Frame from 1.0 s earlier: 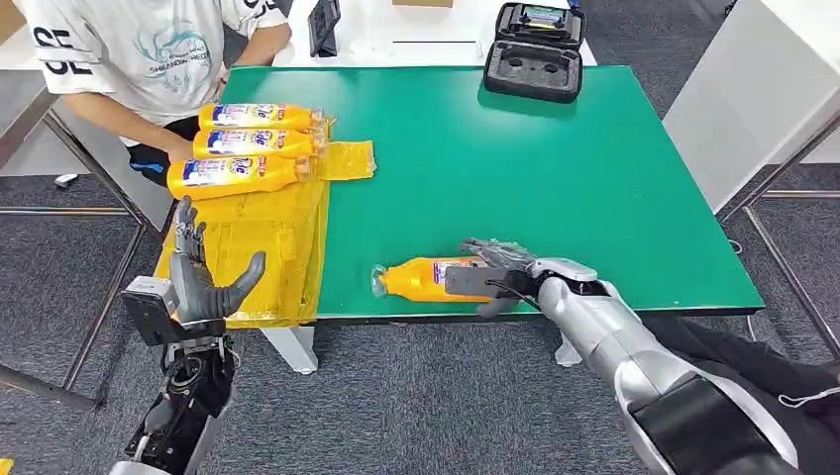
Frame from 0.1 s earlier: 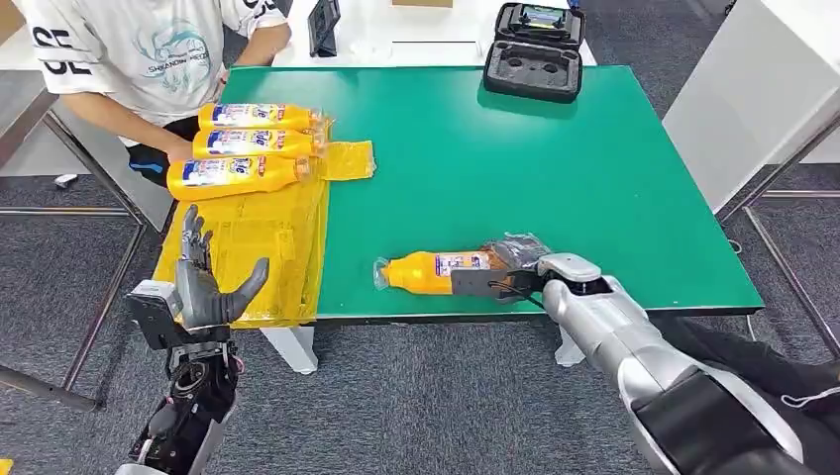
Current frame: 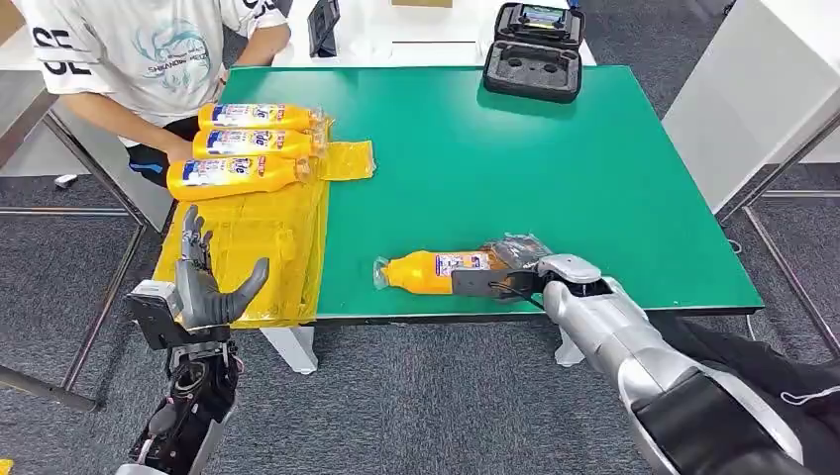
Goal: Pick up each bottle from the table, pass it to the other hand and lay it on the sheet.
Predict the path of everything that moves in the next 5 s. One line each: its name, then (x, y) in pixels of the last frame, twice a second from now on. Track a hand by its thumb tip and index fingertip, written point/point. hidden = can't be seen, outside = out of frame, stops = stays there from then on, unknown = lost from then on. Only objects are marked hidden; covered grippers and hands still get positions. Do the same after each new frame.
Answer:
orange detergent bottle: (448, 273) (411, 205) (419, 184) (353, 266) (332, 297) (339, 302) (341, 303) (338, 303) (336, 302) (332, 301) (322, 295)
left robot hand: (264, 260)/(194, 206) (256, 266)/(186, 214) (251, 270)/(185, 217) (311, 303)/(272, 218) (350, 311)/(319, 215) (360, 316)/(333, 220) (362, 319)/(345, 228) (360, 316)/(344, 234) (359, 312)/(343, 240) (356, 309)/(341, 243) (347, 299)/(327, 237)
right robot hand: (496, 298)/(487, 247) (453, 245)/(459, 190) (449, 236)/(467, 177) (385, 319)/(412, 257) (362, 354)/(378, 290) (367, 363)/(385, 297) (366, 362)/(386, 299) (371, 356)/(388, 287) (376, 350)/(390, 274) (384, 342)/(391, 263) (403, 328)/(392, 261)

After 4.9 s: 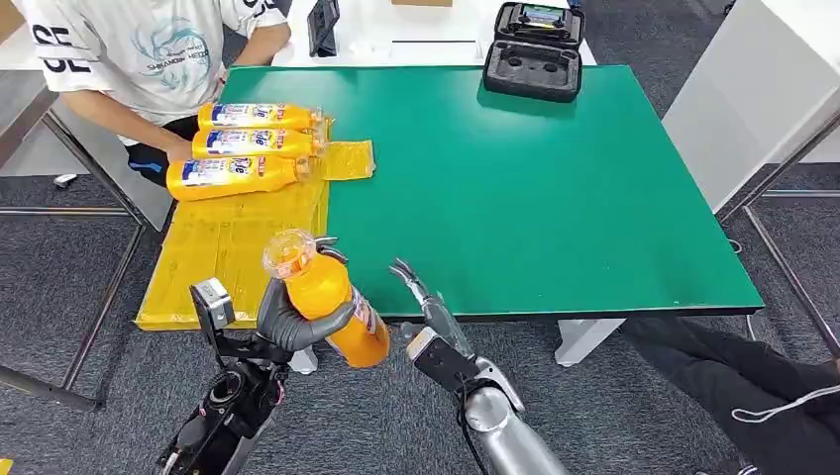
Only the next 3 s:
orange detergent bottle: (328, 299) (275, 261) (162, 186) (191, 216) (207, 233) (222, 244) (232, 255)
left robot hand: (352, 304)/(335, 240) (309, 263)/(278, 206) (212, 192)/(181, 135) (222, 227)/(237, 178) (238, 248)/(261, 204) (252, 260)/(278, 217) (262, 269)/(287, 227)
right robot hand: (402, 328)/(392, 261) (419, 325)/(403, 255) (464, 318)/(446, 233) (467, 315)/(447, 230) (470, 315)/(451, 232) stops
human hand: outside outside outside (824, 319)/(820, 331) (808, 319)/(802, 331) (792, 327)/(785, 338) (785, 331)/(778, 341)

